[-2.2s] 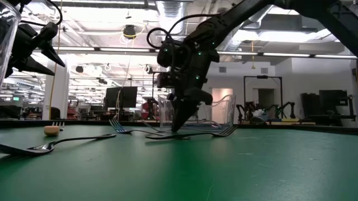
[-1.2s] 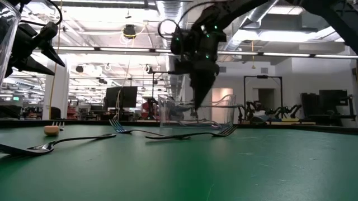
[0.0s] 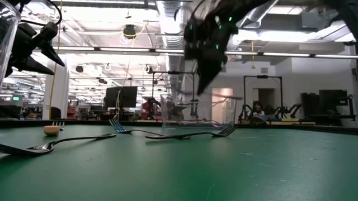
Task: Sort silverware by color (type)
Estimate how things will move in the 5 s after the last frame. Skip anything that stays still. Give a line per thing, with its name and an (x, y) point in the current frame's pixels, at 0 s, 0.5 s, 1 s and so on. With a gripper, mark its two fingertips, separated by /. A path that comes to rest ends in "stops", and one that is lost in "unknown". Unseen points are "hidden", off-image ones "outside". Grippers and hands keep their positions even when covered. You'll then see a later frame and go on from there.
silver fork: (206, 94) (181, 60) (202, 94) (208, 107) (205, 113) (203, 119) (201, 123) stops
robot's right gripper: (199, 96)/(199, 96) (173, 54)/(173, 54) (188, 88)/(188, 88) (195, 105)/(195, 105) (196, 105)/(197, 105) (190, 98)/(191, 98) (178, 72)/(179, 73) (163, 49)/(164, 50) (152, 37)/(153, 40) (154, 39)/(155, 42) (151, 32)/(152, 36)

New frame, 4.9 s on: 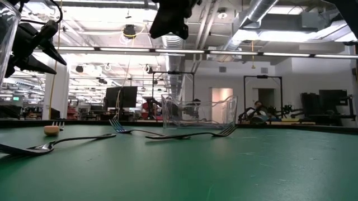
robot's right gripper: (150, 34)/(151, 38) (172, 38)/(172, 44) (196, 42)/(186, 51) (209, 99)/(191, 101) (224, 130)/(207, 131) (230, 144)/(214, 143) (203, 107)/(191, 108) (205, 107)/(194, 109) (235, 112)/(220, 115) (211, 113)/(194, 112) (198, 131)/(183, 130)

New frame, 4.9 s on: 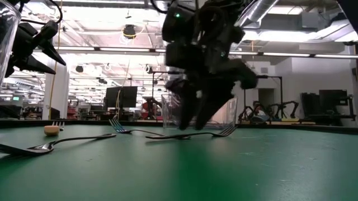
black fork: (193, 134) (193, 134) (192, 131) (192, 128) (191, 126) (223, 71) (254, 17) hidden hidden hidden hidden
robot's right gripper: (198, 130)/(182, 129) (214, 141)/(198, 140) (217, 147)/(204, 146) (207, 146)/(206, 146) (203, 127)/(203, 128) (198, 76)/(198, 76) (250, 17)/(249, 18) outside outside outside outside

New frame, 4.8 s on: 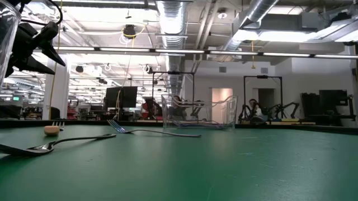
robot's left gripper: (57, 74)/(66, 66) (57, 74)/(66, 66) (57, 74)/(66, 66) (57, 74)/(66, 66) (57, 74)/(66, 66) (61, 73)/(69, 65) (85, 49)/(86, 36) (90, 28)/(90, 14) (79, 32)/(82, 21) (76, 50)/(71, 41) (78, 72)/(61, 70)
robot's right gripper: outside outside outside outside outside (282, 23)/(272, 34) (221, 19)/(219, 29) (158, 35)/(163, 43) (87, 42)/(96, 50) (125, 15)/(131, 23) outside

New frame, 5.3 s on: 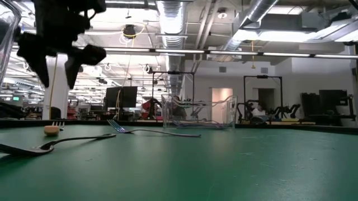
wooden-handled fork: (54, 130) (54, 130) (51, 130) (54, 130) (103, 75) hidden hidden hidden hidden hidden hidden
robot's left gripper: (69, 88)/(48, 87) (67, 122)/(46, 124) (56, 138)/(32, 140) (52, 137)/(48, 138) (105, 82)/(103, 82) outside outside outside outside outside outside

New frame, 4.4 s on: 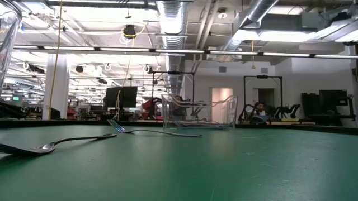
wooden-handled fork: hidden hidden hidden (144, 6) (154, 7) (164, 8) (169, 9) (169, 10) (172, 10) (180, 7) (178, 5)

